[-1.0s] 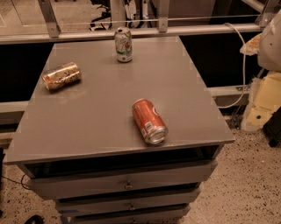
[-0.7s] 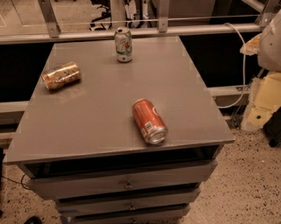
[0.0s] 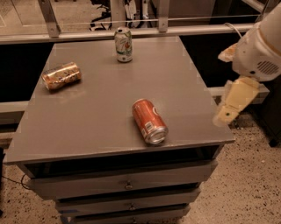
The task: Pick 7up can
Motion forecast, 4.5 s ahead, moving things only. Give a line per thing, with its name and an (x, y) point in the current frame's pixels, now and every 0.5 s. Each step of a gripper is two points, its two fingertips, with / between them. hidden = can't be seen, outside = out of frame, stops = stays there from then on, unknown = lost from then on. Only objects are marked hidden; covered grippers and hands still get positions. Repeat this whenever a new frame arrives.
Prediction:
robot gripper: (218, 123)/(220, 57) (176, 101)/(186, 49) (158, 86)/(172, 38) (147, 77)/(163, 31) (138, 71)/(156, 30) (128, 64)/(149, 28) (122, 60)/(141, 29) (117, 56)/(132, 32) (112, 53)/(124, 34) (118, 51)/(127, 36)

